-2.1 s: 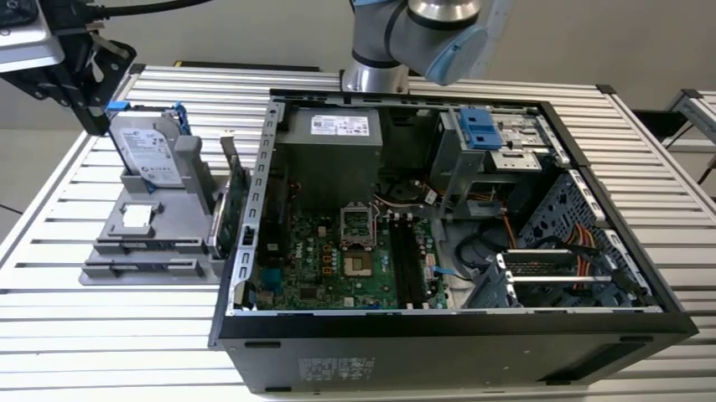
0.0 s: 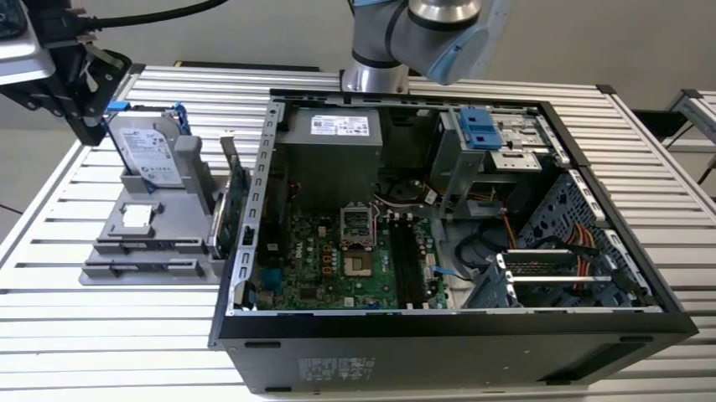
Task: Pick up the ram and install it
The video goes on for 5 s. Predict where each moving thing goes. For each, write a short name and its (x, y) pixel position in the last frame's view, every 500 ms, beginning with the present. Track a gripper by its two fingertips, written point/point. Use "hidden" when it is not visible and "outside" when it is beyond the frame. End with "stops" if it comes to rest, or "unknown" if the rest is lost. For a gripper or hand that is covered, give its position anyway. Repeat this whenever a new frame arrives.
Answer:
gripper: (96, 138)/(96, 138) (95, 140)/(95, 140) (95, 141)/(95, 141) (94, 142)/(94, 142) (94, 145)/(94, 145) (92, 148)/(92, 148) (90, 152)/(90, 152) (88, 157)/(88, 157) stops

